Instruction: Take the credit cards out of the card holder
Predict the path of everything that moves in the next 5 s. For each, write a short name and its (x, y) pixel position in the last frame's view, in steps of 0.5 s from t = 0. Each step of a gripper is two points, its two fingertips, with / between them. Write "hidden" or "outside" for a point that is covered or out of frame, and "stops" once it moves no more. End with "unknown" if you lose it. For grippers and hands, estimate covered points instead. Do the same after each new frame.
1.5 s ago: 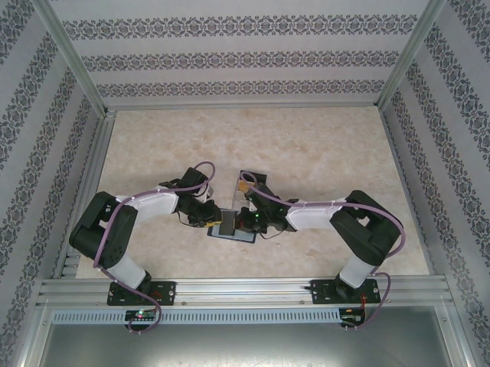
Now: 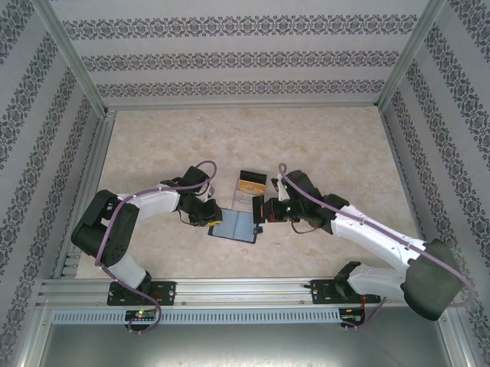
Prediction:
black credit card: (258, 209) (253, 182) (251, 178) (251, 181) (250, 182) (250, 181) (252, 179) stops
robot's left gripper: (218, 222)/(221, 221) (206, 217)/(226, 211) (199, 215)/(222, 208) (198, 215)/(222, 208) (198, 214)/(221, 207) (198, 214)/(221, 207) (197, 214)/(221, 207) (198, 216)/(220, 209) (209, 219)/(224, 213) (215, 226)/(229, 222) (220, 227)/(235, 223)
robot's right gripper: (263, 212)/(263, 212) (259, 175)/(259, 175) (254, 177)/(254, 177) (256, 178)/(256, 178) (257, 179)/(257, 179) (256, 180)/(257, 179) (257, 177)/(259, 172) (258, 175)/(261, 170) (256, 207)/(258, 206) (250, 228)/(252, 228) (245, 227)/(246, 227)

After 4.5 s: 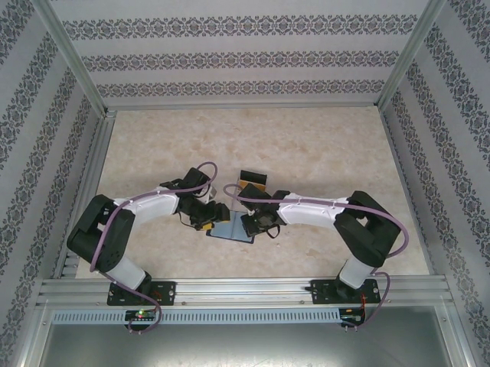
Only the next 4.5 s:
robot's left gripper: (215, 226)/(229, 222) (220, 227)/(235, 223) (223, 219)/(237, 215) (220, 218)/(234, 214) (218, 226)/(231, 222) (218, 227)/(232, 222) (208, 218)/(228, 212) (160, 185)/(187, 176) (122, 187)/(149, 179) (127, 181)/(153, 174)
robot's right gripper: (250, 228)/(252, 228) (245, 227)/(246, 227) (245, 227)/(246, 227) (252, 226)/(257, 226) (247, 226)/(255, 226) (236, 222)/(243, 223) (253, 208)/(262, 209) (299, 188)/(326, 192) (330, 182)/(358, 186) (321, 166)/(348, 168)

